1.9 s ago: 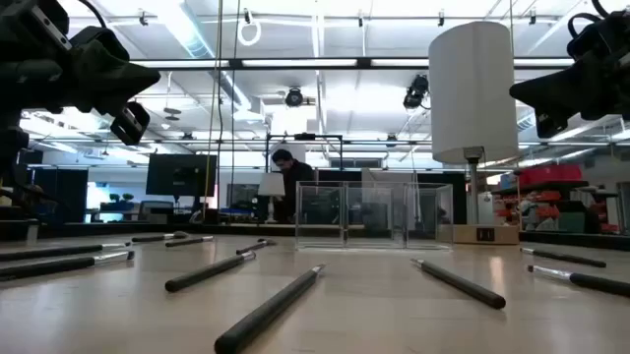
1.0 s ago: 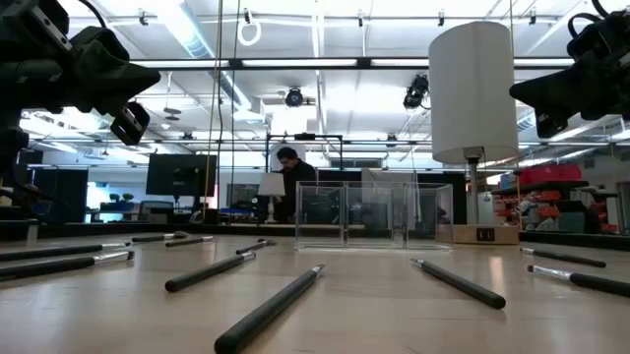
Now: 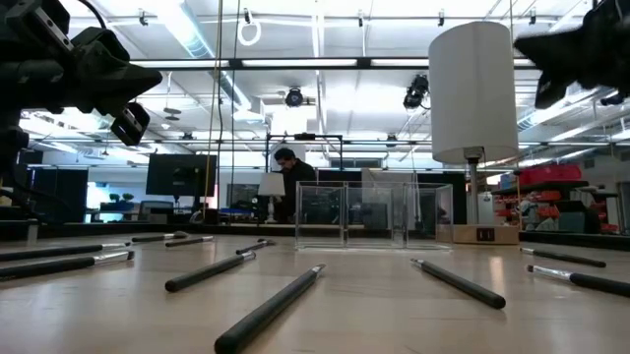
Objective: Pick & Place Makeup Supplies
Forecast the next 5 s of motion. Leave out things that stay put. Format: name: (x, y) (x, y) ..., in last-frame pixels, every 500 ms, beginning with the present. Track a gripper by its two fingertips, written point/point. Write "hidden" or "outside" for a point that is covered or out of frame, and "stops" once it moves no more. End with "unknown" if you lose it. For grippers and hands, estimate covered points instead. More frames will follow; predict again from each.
black eyeshadow brush: (600, 284) (608, 285) (618, 283) (625, 277) (627, 273) hidden hidden hidden hidden hidden (628, 271)
robot's right gripper: (516, 36)/(514, 38) (498, 35)/(498, 35) (479, 51)/(479, 51) outside outside outside outside outside outside outside outside

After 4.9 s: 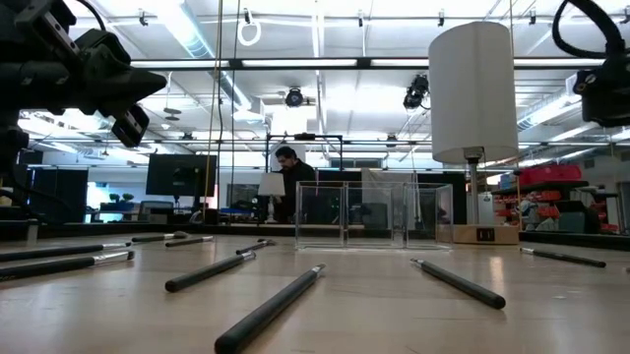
black eyeshadow brush: (628, 270) (626, 273) (626, 275) (628, 275) (626, 276) (626, 276) (625, 276) (624, 276) (621, 276) (595, 264) (529, 187)
robot's left gripper: (163, 86)/(163, 85) (163, 87)/(163, 86) (163, 87)/(163, 87) (163, 87)/(163, 87) (164, 88)/(164, 87) (164, 88)/(164, 88) (164, 88)/(164, 87) (164, 88)/(164, 87) (164, 88)/(164, 87) (166, 90)/(166, 89) (153, 68)/(152, 68)
robot's right gripper: outside outside (604, 298)/(614, 293) (628, 311)/(628, 303) outside outside outside outside (603, 273)/(603, 273) (559, 252)/(559, 252) (475, 159)/(475, 159)

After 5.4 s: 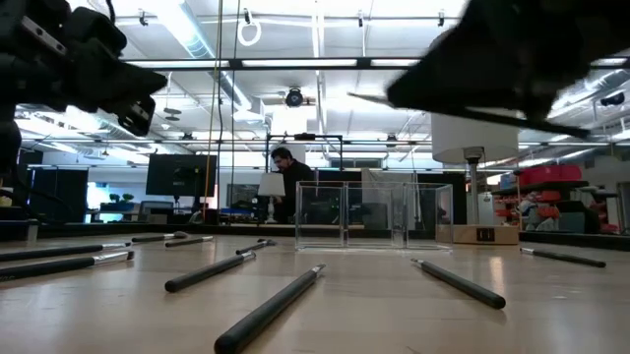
black eyeshadow brush: (469, 114) (382, 46) (404, 58) (412, 62) (412, 60) (396, 66) (356, 82) (317, 98) (310, 98) (308, 152) (322, 200)
robot's left gripper: (167, 87)/(167, 86) (201, 124)/(201, 124) (262, 88)/(244, 83) (311, 20)/outside (354, 42)/(333, 29) (352, 20)/(340, 9) (347, 26)/(346, 25) (298, 69)/(297, 69) (301, 63)/(300, 62) (304, 122)/(304, 122) (318, 149)/(317, 148)
robot's right gripper: (382, 93)/(382, 93) (304, 19)/(305, 20) (339, 34)/(339, 35) (357, 31)/(357, 32) (357, 31)/(357, 32) (357, 35)/(357, 36) (357, 37)/(357, 38) (449, 15)/(448, 21) (456, 89)/(456, 91) (448, 101)/(448, 104) (447, 100)/(448, 103)

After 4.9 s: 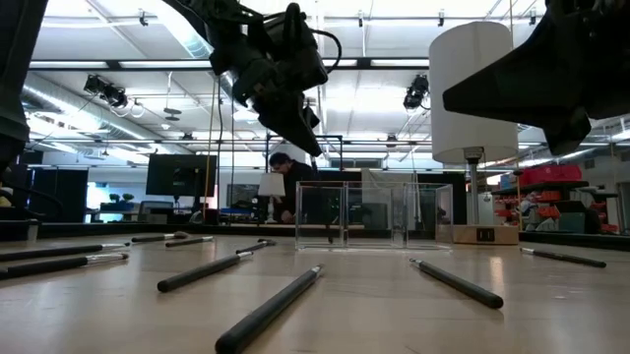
black eyeshadow brush: (321, 198) (326, 202) (331, 204) stops
clear acrylic organizer: (374, 215) (381, 215) (389, 215) stops
robot's left gripper: (316, 151)/(315, 150) (318, 160)/(316, 159) (317, 161)/(313, 156) (276, 116)/(270, 109) (218, 124)/(208, 116) (213, 120)/(202, 113) (213, 119)/(202, 113) (214, 119)/(203, 113) (214, 120)/(203, 113) stops
robot's right gripper: (447, 100)/(448, 102) (448, 102)/(448, 105) (449, 106)/(449, 108) (436, 83)/(437, 86) outside outside outside outside outside outside outside

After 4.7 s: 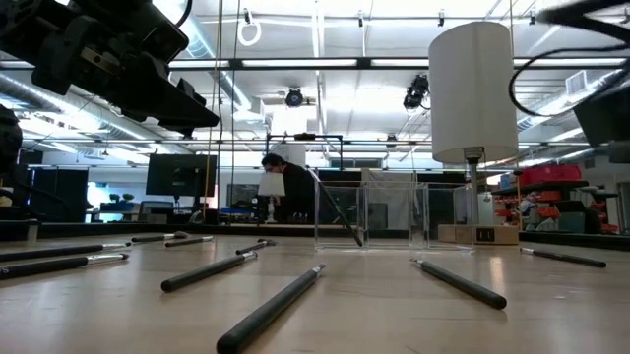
large powder brush: hidden hidden (593, 188) (440, 123) (428, 127) (436, 155) (437, 177) (437, 193) (427, 201) stops
robot's right gripper: outside outside (600, 193)/(595, 193) (402, 108)/(404, 110) (430, 92)/(432, 94) (430, 140)/(433, 141) (432, 159)/(434, 160) (431, 169)/(438, 174) (426, 154)/(437, 160) (432, 64)/(438, 73) (487, 83)/(487, 97)

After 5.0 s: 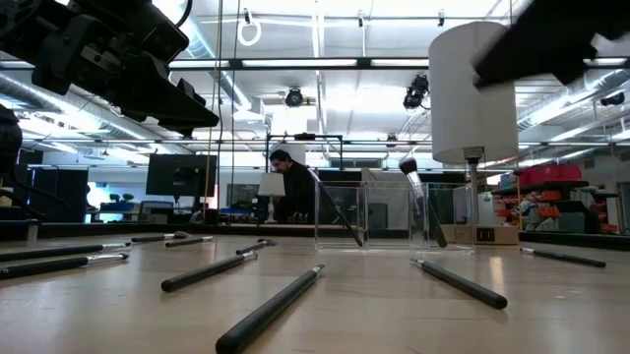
thin black makeup brush: (563, 258) (563, 258) (563, 258) (562, 258) (566, 257) (574, 255) (567, 232) (547, 175) (519, 114) (454, 35) (411, 27)
robot's left gripper: (217, 121)/(207, 115) (217, 121)/(207, 115) (217, 122)/(208, 116) (217, 122)/(208, 116) (217, 122)/(208, 116) (217, 123)/(207, 116) (216, 123)/(207, 117) (215, 106)/(204, 98) (237, 75)/(222, 67) (339, 45)/(321, 17) outside
robot's right gripper: (487, 83)/(487, 97) (589, 207)/(606, 210) (509, 220)/(538, 227) (525, 244)/(544, 245) (543, 258)/(552, 256) (558, 265)/(559, 265) (558, 255)/(559, 254) (535, 206)/(535, 206) (452, 83)/(453, 83) (406, 7)/(406, 8) outside

